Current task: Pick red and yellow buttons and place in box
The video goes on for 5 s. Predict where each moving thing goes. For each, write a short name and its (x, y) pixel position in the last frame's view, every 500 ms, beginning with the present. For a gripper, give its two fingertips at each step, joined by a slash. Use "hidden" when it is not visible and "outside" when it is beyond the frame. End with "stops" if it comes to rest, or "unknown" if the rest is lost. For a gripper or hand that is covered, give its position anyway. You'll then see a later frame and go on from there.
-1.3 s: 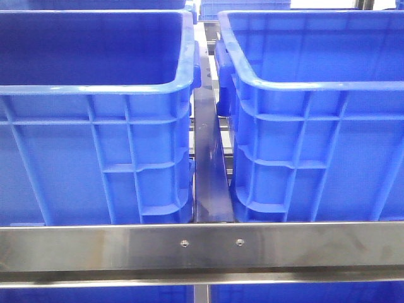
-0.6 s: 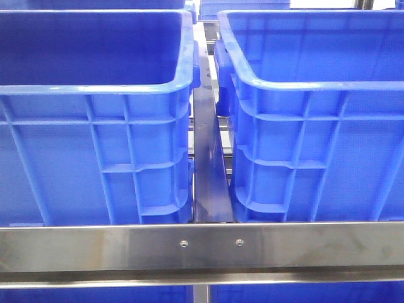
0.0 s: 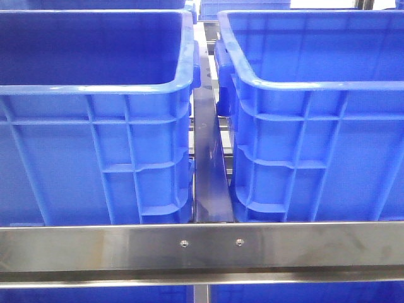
left gripper: outside outside outside (31, 26)/(80, 19) (75, 64)/(120, 61) (73, 83)/(117, 82) (75, 93)/(117, 91) (75, 103)/(117, 101) (79, 107)/(113, 105) (82, 97)/(106, 95) (70, 49)/(99, 46)

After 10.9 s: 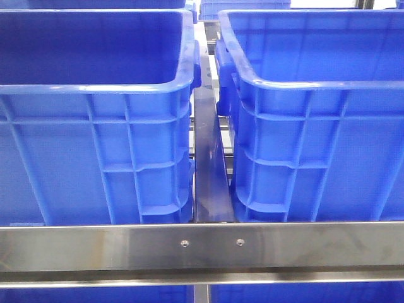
red push button with black body: hidden hidden hidden hidden (304, 1) (329, 46) (338, 76) (339, 93) (335, 91) (334, 93) (334, 95)
right gripper: outside outside outside outside (295, 5)/(309, 14) (320, 56)/(334, 63) (328, 87)/(344, 94) (329, 104)/(346, 110) (325, 101)/(342, 108) (324, 103)/(342, 110) (321, 102)/(342, 109)

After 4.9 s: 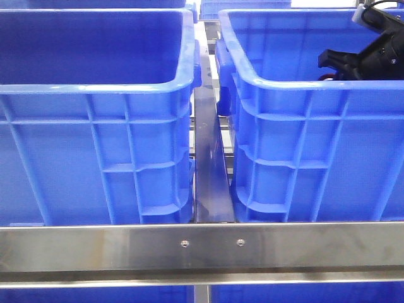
right gripper: (323, 105)/(342, 112) (314, 91)/(346, 99) (307, 80)/(349, 89) outside outside outside outside outside outside outside outside

